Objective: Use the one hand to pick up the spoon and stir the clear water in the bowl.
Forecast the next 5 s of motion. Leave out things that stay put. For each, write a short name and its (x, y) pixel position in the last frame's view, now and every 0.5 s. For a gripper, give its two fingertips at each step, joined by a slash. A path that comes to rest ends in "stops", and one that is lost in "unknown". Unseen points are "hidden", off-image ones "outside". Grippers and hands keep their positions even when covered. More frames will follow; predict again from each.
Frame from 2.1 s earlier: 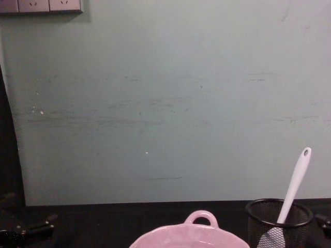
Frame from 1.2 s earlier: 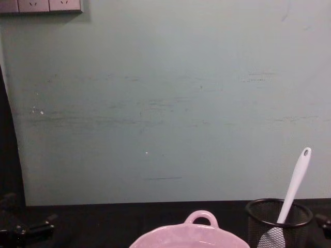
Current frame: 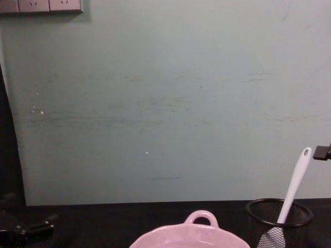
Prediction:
white silicone spatula: (283, 215) (283, 215) (283, 215) (284, 213) (285, 211) (285, 188) (284, 134) (260, 103) (208, 143) (198, 193) (171, 209)
robot's right gripper: (317, 153)/outside (290, 156)/(314, 175) (287, 155)/(311, 173) (292, 159)/(305, 170) (299, 164)/(303, 166) (305, 141)/(309, 142) (309, 84)/(312, 84) (263, 29)/(266, 30) (210, 81)/(213, 80) (202, 138)/(205, 136) (171, 160)/(175, 158)

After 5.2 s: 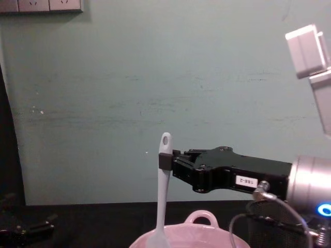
white silicone spatula: (161, 215) (193, 202) (200, 217) (200, 209) (200, 200) (189, 233) (190, 216) (193, 212) (186, 231) (164, 223) (176, 228)
robot's right gripper: (163, 159)/(167, 156) (188, 151)/(192, 148) (199, 160)/(203, 157) (165, 160)/(169, 157) (198, 149)/(202, 147) (192, 165)/(196, 162) (161, 165)/(166, 163) (204, 157)/(208, 154) (191, 165)/(195, 163) (167, 161)/(172, 158) (210, 157)/(214, 154)

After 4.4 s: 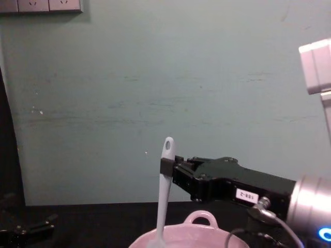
white silicone spatula: (161, 222) (173, 227) (185, 231) (173, 218) (204, 201) (211, 199) (209, 201) (207, 203) (204, 206) (201, 209) (199, 212)
robot's right gripper: (164, 165)/(169, 163) (202, 156)/(207, 153) (205, 162)/(209, 160) (167, 164)/(172, 161) (203, 145)/(207, 142) (213, 164)/(218, 161) (166, 168)/(171, 166) (193, 153)/(198, 150) (208, 169)/(213, 166) (163, 166)/(167, 164) (200, 159)/(205, 157)

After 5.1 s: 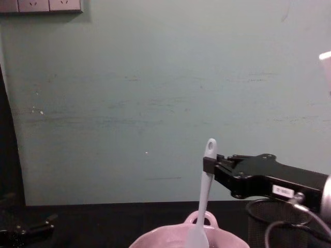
white silicone spatula: (202, 215) (178, 224) (165, 225) (195, 214) (184, 225) (182, 222) (204, 204) (219, 184) (247, 151) (279, 138) (287, 165)
robot's right gripper: (207, 163)/(211, 160) (184, 172)/(188, 169) (161, 169)/(166, 166) (195, 155)/(199, 153) (192, 171)/(196, 168) (166, 159)/(171, 157) (204, 154)/(209, 151) (226, 127)/(230, 126) (258, 80)/(262, 82) (305, 77)/(309, 79) (300, 111)/(303, 112)

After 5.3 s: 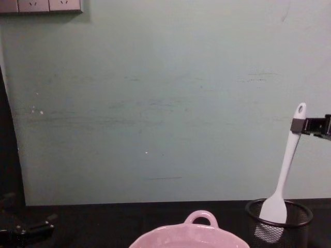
white silicone spatula: (282, 180) (283, 197) (286, 205) (285, 208) (286, 210) (288, 211) (290, 213) (292, 214) stops
robot's right gripper: (295, 124)/(299, 125) (294, 142)/(298, 144) (297, 152)/(301, 153) (295, 158)/(299, 159) (293, 159)/(299, 161) (285, 156)/(303, 162) (281, 154)/(308, 164) (287, 168)/(317, 160) (294, 178)/(324, 157) (313, 179)/outside outside

